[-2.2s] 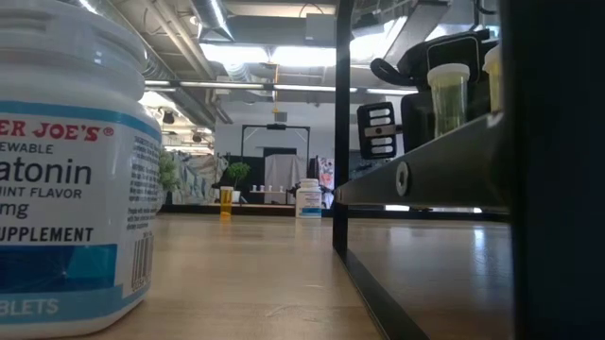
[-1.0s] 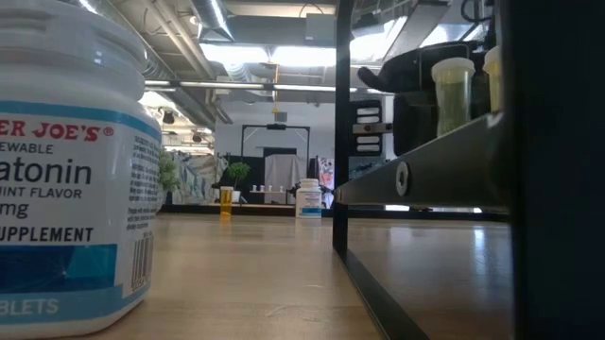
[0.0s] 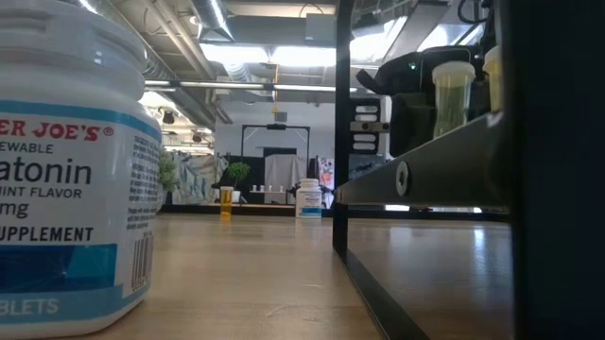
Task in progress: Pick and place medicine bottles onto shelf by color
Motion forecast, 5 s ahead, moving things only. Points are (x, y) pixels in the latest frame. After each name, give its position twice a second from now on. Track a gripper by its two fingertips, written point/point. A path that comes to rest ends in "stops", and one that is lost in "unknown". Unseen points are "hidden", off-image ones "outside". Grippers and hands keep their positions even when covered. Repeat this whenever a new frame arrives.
green pill bottle with white cap: (451, 104) (446, 112) (448, 122) (444, 124) (441, 125) (437, 127) (443, 130) stops
robot's right gripper: (467, 125)/(436, 125) (462, 134)/(431, 134) (465, 144)/(431, 144) (456, 152)/(422, 151) (454, 152)/(419, 153) (454, 149)/(419, 149) (465, 147)/(408, 149) (467, 142)/(409, 145) (476, 120)/(418, 126) (477, 97)/(419, 107) (429, 41)/(380, 53)

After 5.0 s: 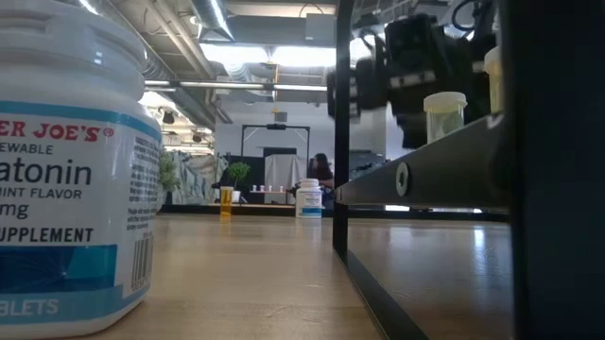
robot's left gripper: outside outside outside outside outside (91, 37)/(98, 28) (51, 88)/(67, 88) (30, 138)/(41, 141) (34, 163)/(43, 167) (30, 171)/(39, 175) (35, 180)/(46, 183)
robot's right gripper: (429, 41)/(380, 53) outside (363, 3)/(342, 18) (352, 60)/(343, 69) (389, 45)/(377, 60) (393, 40)/(381, 57) (393, 40)/(380, 57) (388, 38)/(376, 54) (379, 33)/(368, 49) stops

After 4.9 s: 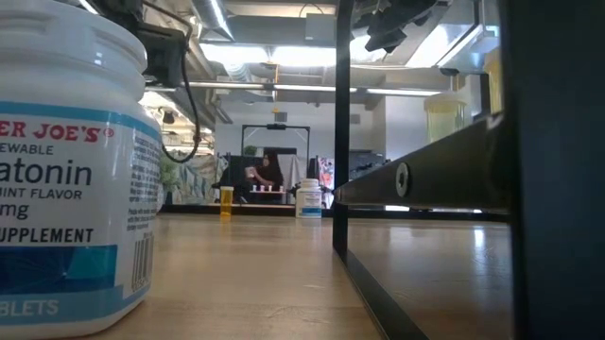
pink pill bottle: hidden hidden hidden hidden (171, 68) (229, 49) (285, 35) (299, 32) stops
robot's left gripper: (40, 175)/(51, 178) (22, 185)/(33, 189) (23, 185)/(30, 188) (48, 140)/(53, 141) (142, 75)/(148, 70) (223, 48)/(227, 41) (288, 30)/(290, 21) (298, 32)/(300, 24) stops
robot's right gripper: (379, 33)/(368, 49) (379, 33)/(368, 49) (379, 33)/(368, 49) (375, 28)/(364, 45) (373, 17)/(360, 35) (372, 16)/(359, 34) outside/(337, 18) (317, 19)/(314, 37) (301, 23)/(297, 42) (299, 30)/(298, 41) (299, 31)/(298, 41)

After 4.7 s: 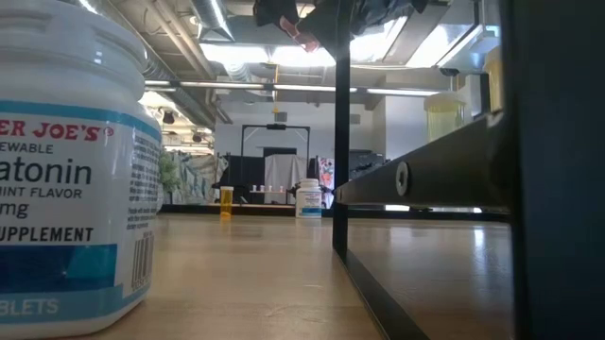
pink pill bottle: (300, 33) (298, 33) (298, 34) (317, 26) (354, 12) (430, 4) hidden hidden hidden hidden hidden
robot's left gripper: (298, 32)/(299, 24) (297, 36)/(300, 25) (296, 41)/(300, 31) (286, 23)/(288, 12) outside outside outside outside outside outside outside
robot's right gripper: (299, 31)/(298, 41) (298, 29)/(297, 40) (298, 30)/(297, 40) (301, 30)/(299, 40) (351, 14)/(350, 22) (419, 5)/(419, 15) outside outside outside outside outside

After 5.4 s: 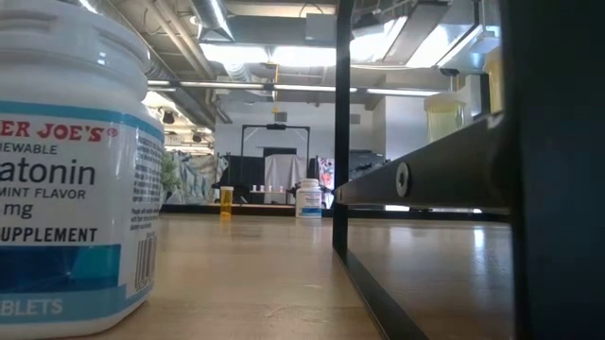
robot's left gripper: outside outside outside outside outside (501, 18)/outside (504, 21)/outside (498, 29)/(515, 7) (496, 30)/(516, 6) (500, 22)/outside (494, 27)/(515, 4)
robot's right gripper: outside outside (581, 29)/(547, 43) (576, 45)/(544, 58) (575, 52)/(543, 65) (560, 59)/(531, 71) (545, 65)/(518, 76) (541, 44)/(514, 56) (523, 28)/(499, 40) (503, 27)/(484, 38) (500, 24)/(481, 34)

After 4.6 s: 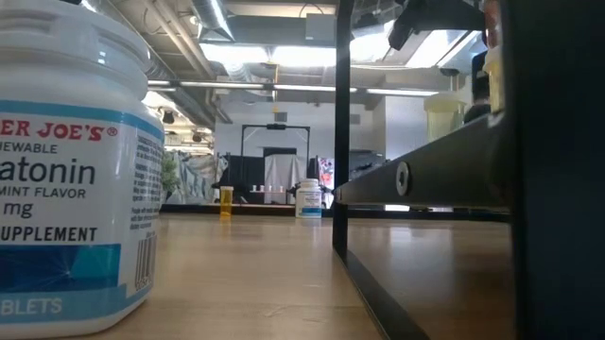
pink pill bottle: (496, 26) (493, 29) (490, 31) (487, 30) (488, 15) (489, 11) (487, 12) (486, 14) (485, 14) (484, 16) (482, 19)
robot's left gripper: (499, 23)/outside (494, 27)/(515, 4) (478, 43)/(499, 24) (463, 31)/(483, 14) (465, 29)/(486, 11) (471, 23)/(493, 2) (477, 29)/(499, 8) (481, 28)/(499, 12) (484, 26)/(494, 17) (483, 25)/(493, 16) (480, 29)/(490, 20)
robot's right gripper: (503, 26)/(483, 36) (497, 25)/(479, 35) (496, 22)/(478, 33) (494, 9)/(476, 20) outside/(479, 5) outside outside outside/(479, 0) outside/(476, 3) outside/(472, 2) outside/(465, 8)

